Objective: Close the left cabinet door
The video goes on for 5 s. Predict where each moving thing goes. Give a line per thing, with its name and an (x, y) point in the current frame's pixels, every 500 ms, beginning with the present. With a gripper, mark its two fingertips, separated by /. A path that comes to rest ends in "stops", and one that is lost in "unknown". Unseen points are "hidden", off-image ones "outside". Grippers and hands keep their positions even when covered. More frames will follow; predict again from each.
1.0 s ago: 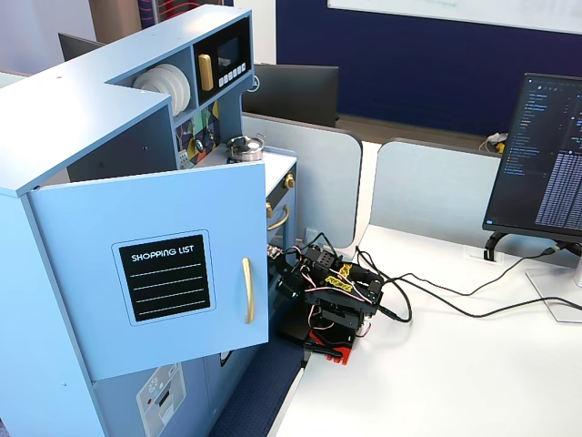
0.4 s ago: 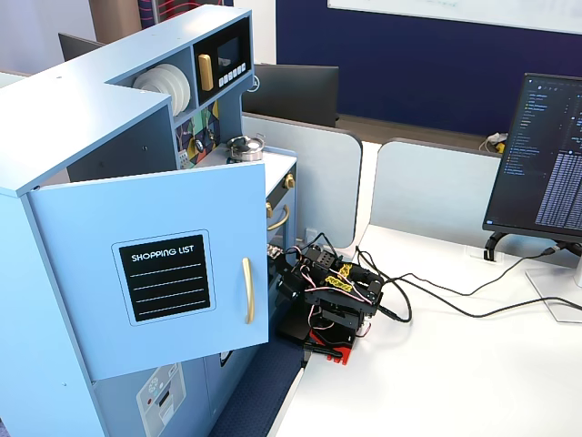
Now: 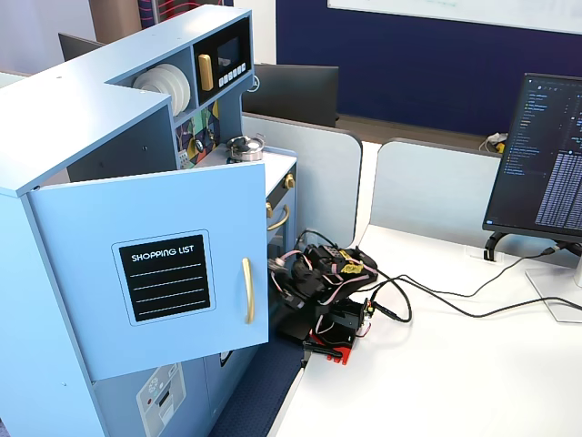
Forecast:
blue cabinet door with shopping list: (160, 267) (160, 267) (160, 267) (155, 259) (143, 247) (130, 242) (117, 237) stops
black robot gripper: (269, 311)/(277, 318) (294, 363)/(307, 371) (267, 387)/(282, 394) (235, 362)/(248, 371) (198, 322)/(207, 333) (181, 297)/(186, 309) (164, 273)/(166, 285) (190, 275)/(191, 285) (234, 275)/(232, 282) (267, 285)/(266, 291) (269, 286)/(267, 291)

